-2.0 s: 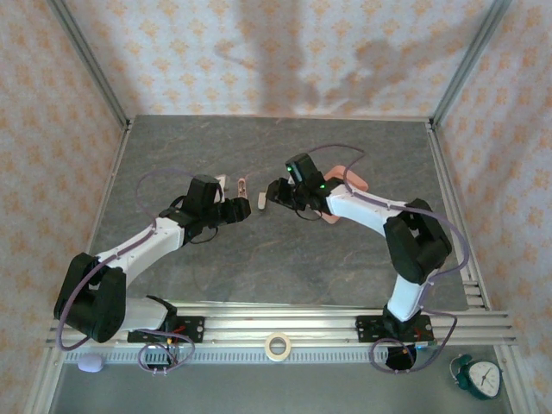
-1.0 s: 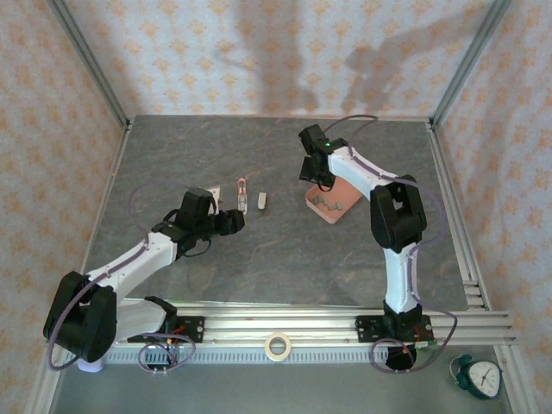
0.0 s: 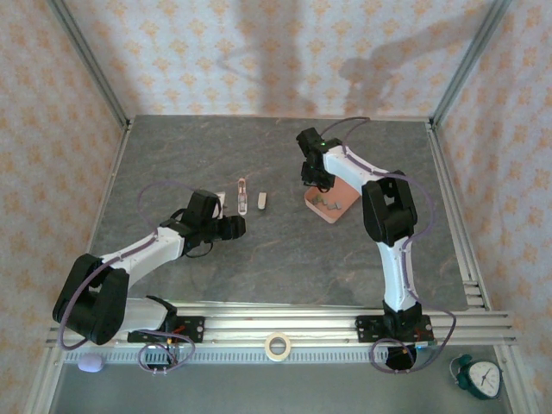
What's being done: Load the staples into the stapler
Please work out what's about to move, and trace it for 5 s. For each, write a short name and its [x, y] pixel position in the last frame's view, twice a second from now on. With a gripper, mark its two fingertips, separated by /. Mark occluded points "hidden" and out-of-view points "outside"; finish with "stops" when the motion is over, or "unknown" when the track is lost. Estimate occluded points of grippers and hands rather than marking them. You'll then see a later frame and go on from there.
pink plastic tray: [336, 194] [331, 199] [326, 205] [323, 209] stops
strip of staples: [332, 205] hidden hidden hidden hidden [325, 224] [325, 223] [325, 222] [325, 221] hidden hidden
robot's right gripper: [312, 183]/[320, 184] [316, 191]/[320, 192] [310, 212]/[313, 212] [301, 235]/[305, 234] [315, 218]/[327, 216] [321, 223]/[334, 216] [321, 219]/[331, 213] [323, 219]/[331, 214] [325, 218]/[330, 215] [324, 213]/[327, 211] [319, 208]/[323, 207]

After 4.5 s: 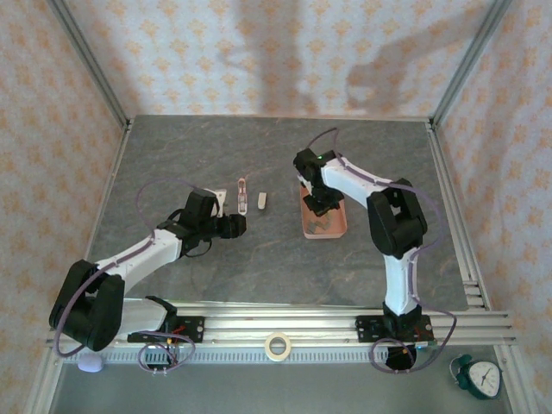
pink plastic tray: [323, 210] [323, 210] [323, 210] [323, 210] [324, 210] [330, 207] [335, 205] stops
robot's left gripper: [228, 222]/[244, 223] [227, 219]/[243, 220] [216, 229]/[233, 227] [203, 233]/[220, 228] [204, 234]/[221, 229] [203, 234]/[221, 230] [205, 237]/[222, 233] stops
robot's right gripper: [324, 213]/[327, 211] [319, 208]/[323, 207] [282, 225]/[286, 224] [270, 243]/[275, 242] [271, 235]/[282, 233] [302, 228]/[314, 227] [270, 240]/[281, 237] [268, 246]/[276, 243] [272, 246]/[277, 244] stops

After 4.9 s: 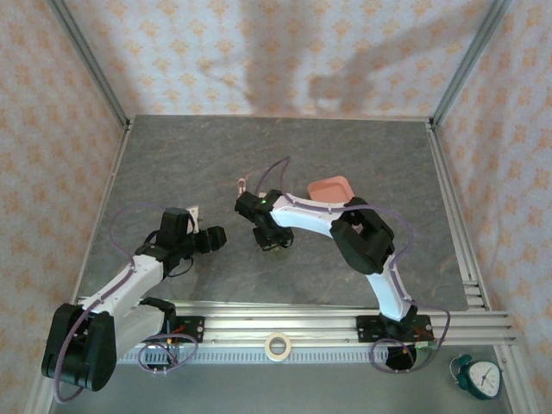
pink and white stapler: [242, 196] [242, 196] [242, 196] [242, 196] [243, 198] [243, 200] [246, 206] [249, 213] stops
strip of staples: [276, 248] hidden hidden hidden hidden hidden hidden hidden hidden hidden [297, 240]
robot's left gripper: [207, 239]/[223, 235] [208, 236]/[225, 232] [224, 203]/[240, 200] [235, 191]/[251, 190] [242, 186]/[256, 187] [246, 191]/[257, 193] [248, 203]/[259, 206] [247, 212]/[259, 215] [228, 204]/[247, 206] [219, 211]/[239, 209] [211, 223]/[231, 221]
robot's right gripper: [274, 245]/[278, 244] [277, 242]/[280, 241] [286, 227]/[289, 226] [292, 229]/[295, 229] [293, 228]/[296, 227] [293, 227]/[296, 227] [295, 227]/[298, 227] [294, 227]/[298, 227] [291, 225]/[294, 225] [291, 229]/[295, 229] [293, 236]/[298, 235]

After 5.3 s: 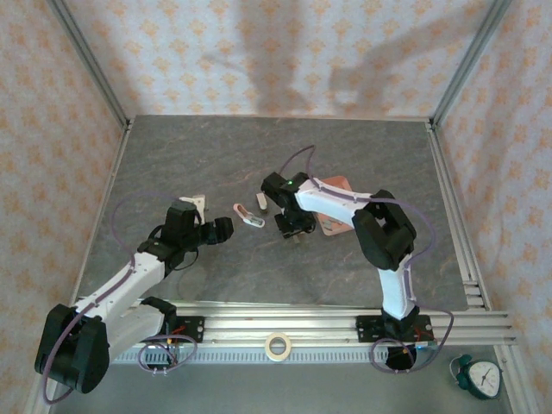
robot's left gripper: [210, 225]/[230, 223] [208, 227]/[229, 225] [208, 229]/[229, 226] [209, 229]/[229, 227] [210, 229]/[230, 227] [211, 229]/[231, 227] [210, 233]/[230, 229] [202, 242]/[223, 233] stops
robot's right gripper: [291, 235]/[301, 231] [294, 234]/[303, 232] [293, 236]/[301, 234] [293, 238]/[300, 235] [293, 238]/[300, 236] [294, 237]/[298, 236] [288, 226]/[292, 224] [262, 213]/[264, 211] [254, 215]/[255, 213] stops

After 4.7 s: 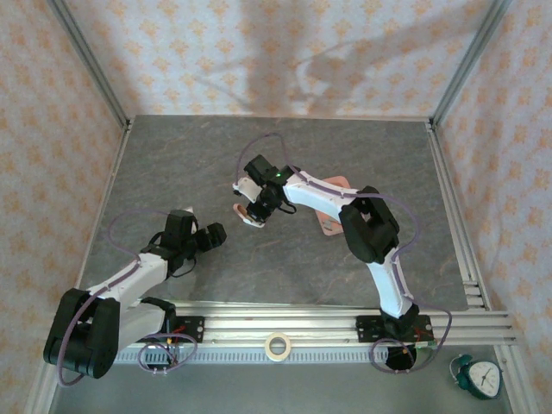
robot's left gripper: [199, 241]/[221, 232] [200, 241]/[221, 232] [200, 241]/[221, 232] [200, 241]/[221, 232] [199, 240]/[221, 231] [199, 239]/[221, 231] [205, 236]/[225, 228] [217, 227]/[235, 220] [234, 221]/[251, 216] [244, 211]/[260, 205] [245, 209]/[261, 204]
robot's right gripper: [254, 216]/[255, 213] [254, 217]/[256, 215] [254, 218]/[256, 216] [254, 217]/[256, 215] [254, 217]/[256, 214] [254, 220]/[256, 217] [258, 220]/[259, 217] [271, 210]/[274, 209] [277, 214]/[280, 213] stops

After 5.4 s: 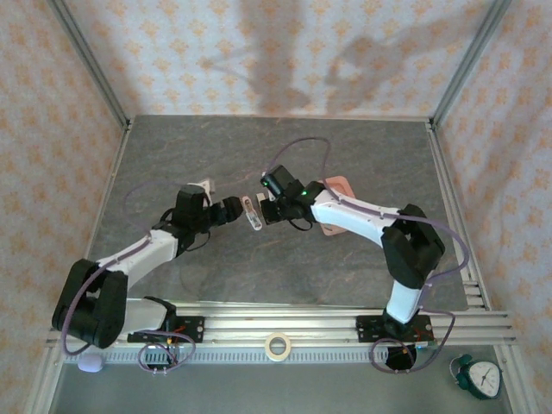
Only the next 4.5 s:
robot's left gripper: [221, 211]/[240, 204] [201, 235]/[221, 225] stops
robot's right gripper: [267, 211]/[270, 211] [260, 215]/[262, 214] [254, 213]/[257, 213] stops

